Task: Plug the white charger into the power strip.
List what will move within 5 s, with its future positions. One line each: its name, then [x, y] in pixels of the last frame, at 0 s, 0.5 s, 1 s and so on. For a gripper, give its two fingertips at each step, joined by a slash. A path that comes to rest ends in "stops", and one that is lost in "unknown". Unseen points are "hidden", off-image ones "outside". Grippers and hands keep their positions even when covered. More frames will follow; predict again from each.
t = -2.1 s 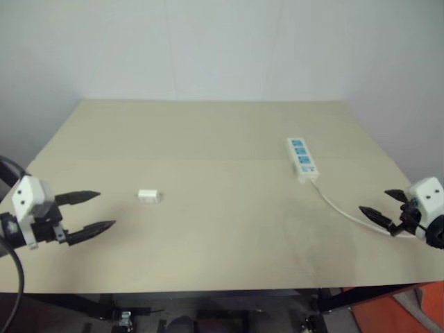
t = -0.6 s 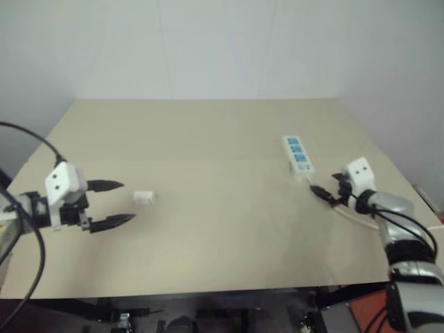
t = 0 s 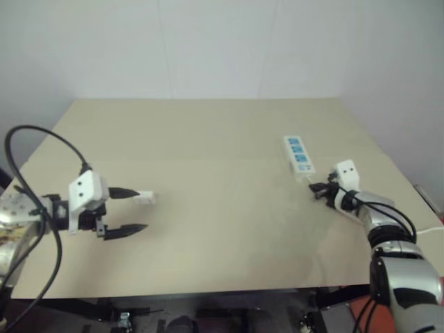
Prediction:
white charger: [148, 196] [148, 196] [148, 196] [148, 196] [148, 196] [148, 196] [148, 196] [148, 196] [149, 196] [152, 195] [170, 175]
white power strip with blue sockets: [298, 157] [299, 176] [297, 192] [291, 191] [291, 192] [287, 192] [287, 192] [284, 191] [288, 191] [289, 191] [280, 191]
left gripper: [141, 194]/[148, 225] [141, 191]/[148, 222] [143, 195]/[147, 226] [141, 199]/[145, 229] [140, 198]/[147, 229] [142, 195]/[148, 225] [157, 173]/[157, 202] [172, 174]/[168, 198] [152, 186]/[159, 209] [152, 188]/[156, 209] [173, 170]/[176, 182]
right gripper: [308, 186]/[314, 184] [312, 208]/[316, 206] [312, 225]/[321, 221] [297, 217]/[320, 210] [288, 211]/[311, 203] [282, 209]/[307, 205] [284, 209]/[309, 205] [282, 208]/[307, 203] [285, 209]/[310, 204] [286, 209]/[311, 204] [280, 210]/[303, 201]

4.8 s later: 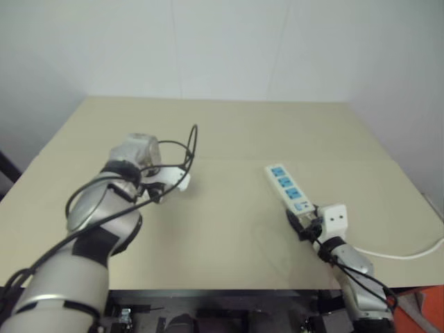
white charger: [153, 196] [196, 144] [185, 187] [204, 202] [217, 215] [219, 219] [219, 220] [215, 223] stops
white power strip with blue sockets: [289, 191] [265, 191] [212, 224] [209, 228] [208, 229] [207, 229] [206, 229] stops
left gripper: [155, 191]/[158, 203] [201, 137]/[203, 151] [191, 173]/[194, 184] [210, 190]/[213, 201] [225, 206]/[226, 216] [228, 209]/[229, 219] [226, 210]/[228, 220] [221, 212]/[224, 224] [222, 217]/[224, 229] [216, 216]/[220, 232] [206, 215]/[206, 238]
right gripper: [286, 209]/[311, 204] [271, 211]/[291, 198] [237, 237]/[241, 211] [234, 241]/[237, 215] [233, 243]/[235, 216] [231, 243]/[235, 216] [230, 243]/[234, 216] [229, 244]/[233, 217] stops

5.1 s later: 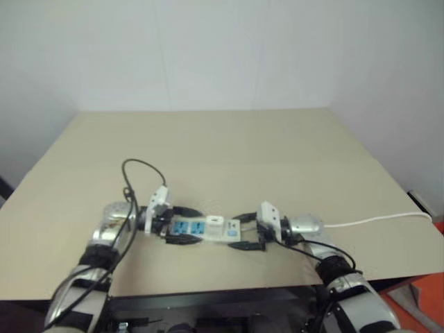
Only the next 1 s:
white charger: [215, 226] [220, 221] [223, 220]
white power strip with blue sockets: [204, 231] [209, 227] [212, 225]
left gripper: [204, 214]/[203, 239] [173, 216]/[174, 242] [145, 215]/[149, 243]
right gripper: [227, 244]/[231, 219] [265, 245]/[271, 216] [311, 247]/[318, 216]

